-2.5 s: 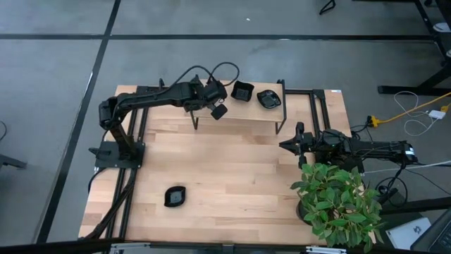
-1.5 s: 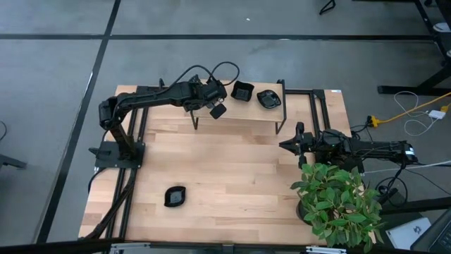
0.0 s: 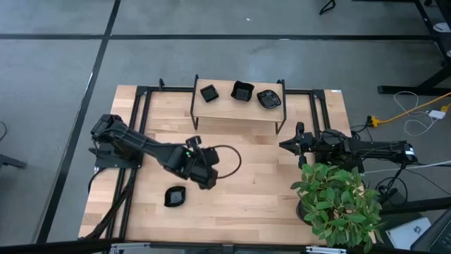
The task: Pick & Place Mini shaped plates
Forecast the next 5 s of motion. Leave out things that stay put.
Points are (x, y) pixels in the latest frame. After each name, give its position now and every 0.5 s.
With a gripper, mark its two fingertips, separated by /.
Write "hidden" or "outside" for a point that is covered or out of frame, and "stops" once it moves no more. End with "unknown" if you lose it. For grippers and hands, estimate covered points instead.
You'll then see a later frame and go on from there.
small black curved plate: (175, 196) (175, 196) (175, 196) (175, 196) (175, 196) (175, 196) (174, 195) (178, 193) (197, 190) (213, 177) (230, 163)
robot's left gripper: (211, 156)/(212, 160) (203, 179)/(205, 184) (194, 207)/(195, 211) (183, 214)/(185, 218) (179, 203)/(180, 206) (177, 203)/(179, 207) (178, 204)/(178, 204) (184, 202)/(184, 202) (199, 199)/(199, 199) (212, 193)/(212, 193) (224, 183)/(224, 183)

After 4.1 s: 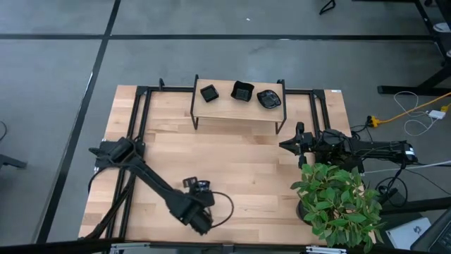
small black curved plate: (199, 190) (216, 175) (232, 161) (248, 145) (264, 120) (269, 100) (269, 96) (271, 94) (272, 93) (271, 94) (270, 97)
robot's left gripper: (201, 199)/(201, 199) (214, 192)/(214, 192) (226, 181)/(226, 181) (245, 152)/(245, 152) (259, 127)/(259, 127) (265, 106)/(265, 107) (264, 100)/(264, 100) (267, 102)/(267, 102) (265, 98)/(265, 98) stops

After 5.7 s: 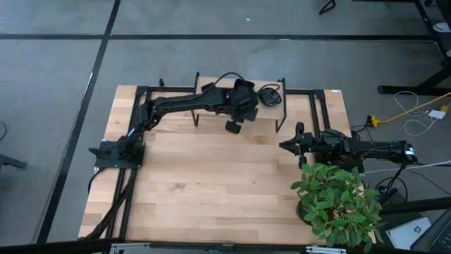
robot's left gripper: (248, 109)/(246, 114) (226, 142)/(225, 146) (203, 141)/(202, 146) (185, 134)/(185, 139) (180, 134)/(180, 139) stops

